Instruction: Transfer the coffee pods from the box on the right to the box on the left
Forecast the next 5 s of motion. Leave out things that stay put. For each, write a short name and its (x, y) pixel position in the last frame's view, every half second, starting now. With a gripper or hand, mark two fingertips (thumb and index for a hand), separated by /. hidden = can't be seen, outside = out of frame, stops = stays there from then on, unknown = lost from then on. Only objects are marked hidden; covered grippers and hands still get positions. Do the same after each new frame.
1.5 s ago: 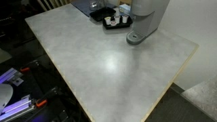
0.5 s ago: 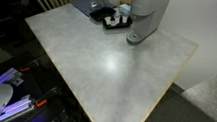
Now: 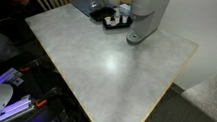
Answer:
empty black plastic tray: (103, 14) (90, 21) (77, 27) (73, 30) stops
black plastic tray with pods: (117, 22) (117, 22) (117, 22) (109, 29) (100, 38) (90, 47) (87, 49) (87, 49) (87, 49) (87, 50) (89, 50)
yellow-lidded coffee pod: (108, 21) (108, 21) (108, 21) (102, 28) (92, 37) (81, 46) (77, 49) (77, 49) (77, 49) (75, 52) (83, 56)
red-and-white-lidded coffee pod: (114, 24) (114, 24) (114, 24) (111, 29) (104, 37) (95, 46) (96, 46) (96, 45) (98, 46) (98, 46) (100, 46)
dark-red-lidded coffee pod: (117, 19) (117, 19) (117, 19) (108, 25) (98, 33) (88, 42) (85, 45) stops
dark-red-lidded coffee pod: (125, 19) (125, 19) (125, 19) (114, 23) (103, 30) (92, 39) (90, 41) stops
human hand: outside outside (57, 34)/(66, 33) (81, 36)/(88, 37) (89, 40)/(96, 41) (87, 46)/(96, 46) (92, 44)/(97, 41) (91, 45)/(95, 43) (72, 45)/(81, 48) (69, 50)/(77, 52) (74, 55)/(88, 55)

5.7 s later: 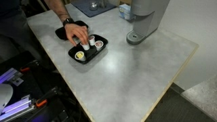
dark-red-lidded coffee pod: (85, 45) (75, 51) stops
human hand: (76, 46)/(84, 44) (68, 51)/(83, 50) (67, 50)/(79, 55) (80, 35)/(89, 37) (60, 12)/(65, 15) (42, 2)/(47, 3) outside outside outside outside outside

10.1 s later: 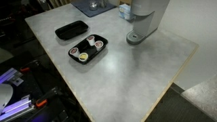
black robot gripper: (45, 9)/(46, 1) (52, 16)/(51, 5) (54, 19)/(53, 7) (59, 24)/(57, 12) (67, 27)/(64, 16) (74, 30)/(70, 19) (76, 36)/(73, 24) (80, 43)/(76, 32) (85, 49)/(81, 38) (84, 52)/(82, 40) (80, 52)/(79, 40)

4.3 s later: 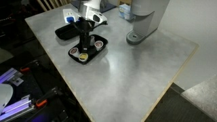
black robot gripper: (85, 53)/(83, 40) (81, 52)/(80, 40) (78, 52)/(77, 40) (75, 51)/(74, 40) (77, 52)/(76, 42) (80, 53)/(78, 43) (79, 50)/(78, 40) (78, 47)/(78, 36) (78, 49)/(79, 38) (79, 53)/(79, 42) (79, 55)/(79, 47)

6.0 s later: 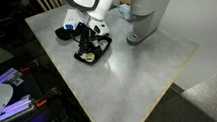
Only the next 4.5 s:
black robot gripper: (81, 55)/(78, 52) (82, 55)/(79, 52) (83, 53)/(84, 44) (85, 53)/(85, 44) (86, 54)/(86, 44) (86, 54)/(87, 45) (86, 55)/(85, 46) (85, 56)/(84, 47) (84, 55)/(83, 48) (84, 54)/(83, 48)

